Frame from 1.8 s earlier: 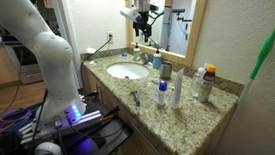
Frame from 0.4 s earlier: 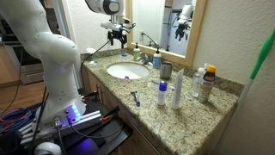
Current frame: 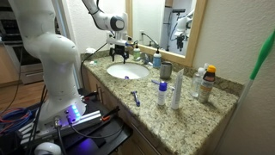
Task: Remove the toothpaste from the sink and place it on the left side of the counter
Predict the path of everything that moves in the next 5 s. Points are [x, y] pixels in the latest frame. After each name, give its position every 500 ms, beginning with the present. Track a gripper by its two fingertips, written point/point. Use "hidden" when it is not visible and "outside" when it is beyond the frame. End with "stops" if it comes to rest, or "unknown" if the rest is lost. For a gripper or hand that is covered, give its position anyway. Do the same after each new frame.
gripper: [124, 63]/[114, 62] [128, 69]/[118, 67] [129, 72]/[120, 71] [129, 72]/[120, 72] [129, 71]/[119, 70] [126, 71]/[117, 70] [126, 72]/[117, 70] [126, 71]/[116, 70] [128, 72]/[119, 72] [130, 76]/[121, 78] [128, 77]/[119, 78]

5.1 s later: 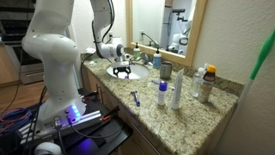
small blue and white toothpaste tube: [127, 78] [127, 78] [127, 78] [127, 78] [127, 78] [127, 78] [126, 78] [125, 78] [124, 70] [117, 56] [112, 53]
gripper: [128, 77]/[118, 78] [126, 77]/[116, 77] [126, 77]/[116, 77] [128, 77]/[119, 78] [131, 78]/[122, 79] [131, 79]/[122, 80] [127, 79]/[123, 79] [125, 79]/[124, 79] [125, 70]/[125, 70] [117, 57]/[116, 57] [113, 52]/[112, 52]

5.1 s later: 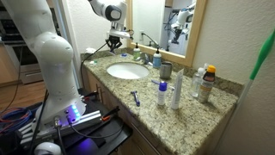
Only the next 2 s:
small blue and white toothpaste tube: [112, 53] [108, 54] [104, 56] [107, 60] [107, 60]
gripper: [112, 53]/[112, 53] [101, 55]/[101, 54] [104, 55]/[104, 55] [108, 59]/[108, 59] [109, 60]/[105, 60]

